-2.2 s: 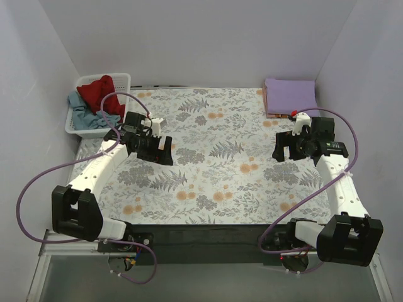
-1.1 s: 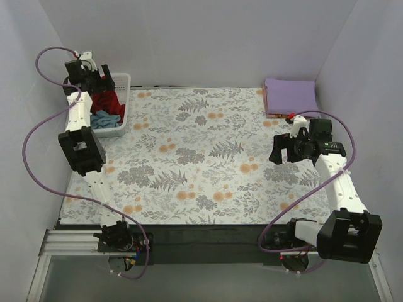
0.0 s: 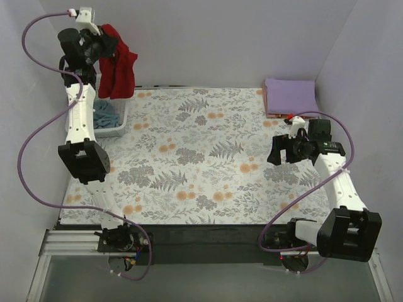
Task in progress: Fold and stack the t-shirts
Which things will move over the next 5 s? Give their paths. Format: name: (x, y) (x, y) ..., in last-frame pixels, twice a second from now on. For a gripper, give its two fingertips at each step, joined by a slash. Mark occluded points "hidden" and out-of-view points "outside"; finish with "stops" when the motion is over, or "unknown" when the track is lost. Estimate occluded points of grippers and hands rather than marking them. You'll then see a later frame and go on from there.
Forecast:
red t-shirt: (117, 67) (191, 90) (207, 153) (208, 162) (208, 162) (211, 162) (217, 160) (212, 149) (210, 133) (210, 118) (212, 118)
robot's left gripper: (117, 39)/(119, 39) (168, 50)/(169, 50) (134, 139)/(146, 136) (159, 188)/(166, 196) (166, 194)/(170, 204) (168, 197)/(171, 206) (147, 182)/(148, 183) (124, 145)/(125, 146) (120, 111)/(122, 112) (100, 81)/(102, 82) (84, 65)/(87, 66)
robot's right gripper: (268, 159)/(286, 155) (270, 157)/(287, 153) (268, 162)/(285, 156) (258, 167)/(270, 160) (260, 160)/(271, 154) (261, 161)/(266, 159) (282, 159)/(282, 159) (301, 150)/(301, 150) (316, 100)/(316, 100) (354, 59)/(354, 59) (392, 43)/(392, 43)

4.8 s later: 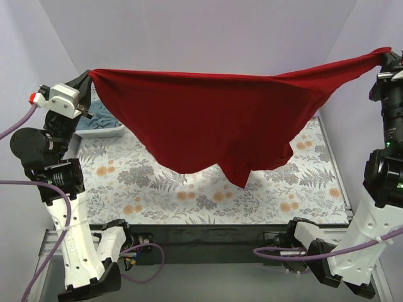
red t-shirt: (216, 115) (203, 124) (202, 59) (205, 87) (208, 118) (211, 146) (210, 150) (210, 151) (208, 156) (204, 161) (203, 162)
robot's left gripper: (88, 69)/(91, 70) (99, 60)/(102, 61) outside (128, 92)/(129, 93) (143, 152)/(144, 153) (145, 179)/(146, 183) (148, 170)/(150, 181) (155, 183)/(159, 189) (139, 184)/(142, 187) (136, 167)/(140, 170) (136, 166)/(140, 167)
robot's right gripper: (389, 50)/(389, 50) (344, 47)/(344, 47) outside (326, 62)/(326, 62) (300, 141)/(300, 141) (290, 191)/(300, 175) (288, 173)/(292, 166) (280, 186)/(281, 183) (266, 211)/(266, 208) (255, 160)/(256, 159) (256, 148)/(257, 147)

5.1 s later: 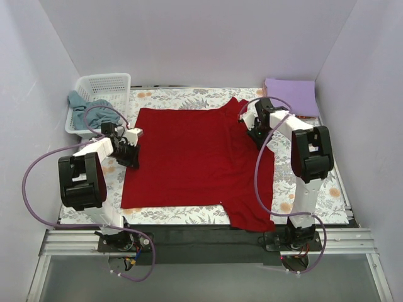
red t-shirt: (203, 162) (205, 173) stops
robot's left gripper: (136, 167)/(139, 168) (133, 184)/(137, 186) (134, 150)/(140, 152) (136, 129)/(143, 130) (138, 127)/(145, 128) (142, 124)/(149, 124) (142, 124)/(149, 125) stops
robot's right gripper: (260, 150)/(261, 150) (268, 171)/(268, 171) (259, 139)/(261, 137) (254, 120)/(262, 117) (253, 123)/(257, 121) (254, 119)/(260, 117) (252, 121)/(257, 119) (251, 120)/(255, 118) (254, 118)/(257, 117) (253, 116)/(258, 113) (251, 119)/(256, 116)

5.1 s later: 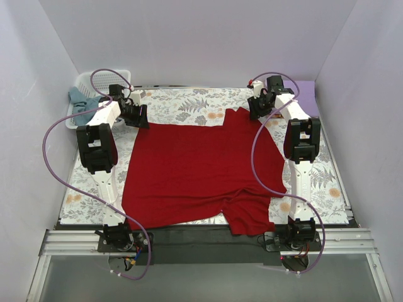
robot's left gripper: (142, 127)/(149, 128) (141, 125)/(149, 126) (141, 115)/(147, 119) (143, 119)/(147, 124) (146, 121)/(149, 125) (151, 121)/(151, 122) (148, 120)/(148, 121) (143, 114)/(144, 115) (140, 118)/(141, 119) (138, 123)/(139, 125) (137, 132)/(138, 134)
robot's right gripper: (250, 119)/(256, 116) (254, 117)/(254, 117) (258, 117)/(258, 117) (258, 117)/(258, 117) (258, 117)/(258, 117) (259, 109)/(259, 109) (260, 105)/(260, 105) (262, 102)/(262, 102) (265, 107)/(265, 107) (269, 118)/(269, 118) (269, 138)/(269, 138)

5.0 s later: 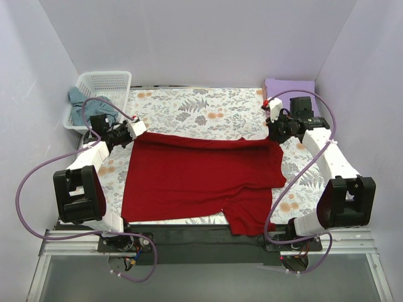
robot's left gripper: (137, 132)/(138, 134) (138, 137)/(138, 138) (137, 141)/(137, 142) (137, 153)/(138, 155) (137, 162)/(138, 165) (138, 143)/(142, 150) (143, 157)/(146, 159) (144, 147)/(148, 148) (146, 141)/(149, 142) stops
robot's right gripper: (269, 138)/(269, 138) (265, 151)/(265, 151) (267, 152)/(267, 152) (266, 167)/(266, 167) (266, 172)/(267, 172) (267, 143)/(270, 141) (268, 153)/(269, 153) (265, 134)/(266, 133) (249, 125)/(253, 123) (242, 136)/(247, 134) (243, 137)/(247, 134)

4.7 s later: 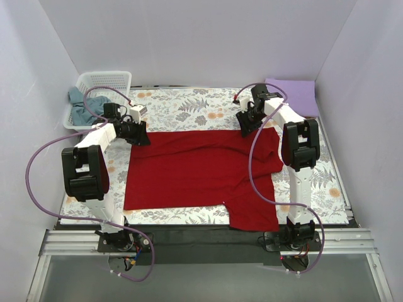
robot's left gripper: (147, 142)/(151, 143) (149, 142)/(152, 143) (149, 142)/(153, 144) (149, 142)/(153, 144) (149, 144)/(153, 145) (158, 143)/(162, 145) (207, 146)/(210, 150) (228, 156)/(231, 160) (228, 158)/(231, 162) (212, 161)/(216, 164) (194, 149)/(199, 152)
robot's right gripper: (242, 136)/(247, 134) (243, 137)/(248, 135) (243, 137)/(243, 137) (237, 143)/(237, 143) (224, 172)/(227, 170) (238, 155)/(243, 151) (248, 156)/(254, 154) (251, 163)/(251, 163) (254, 172)/(254, 172) (264, 171)/(264, 171) (263, 164)/(266, 161)

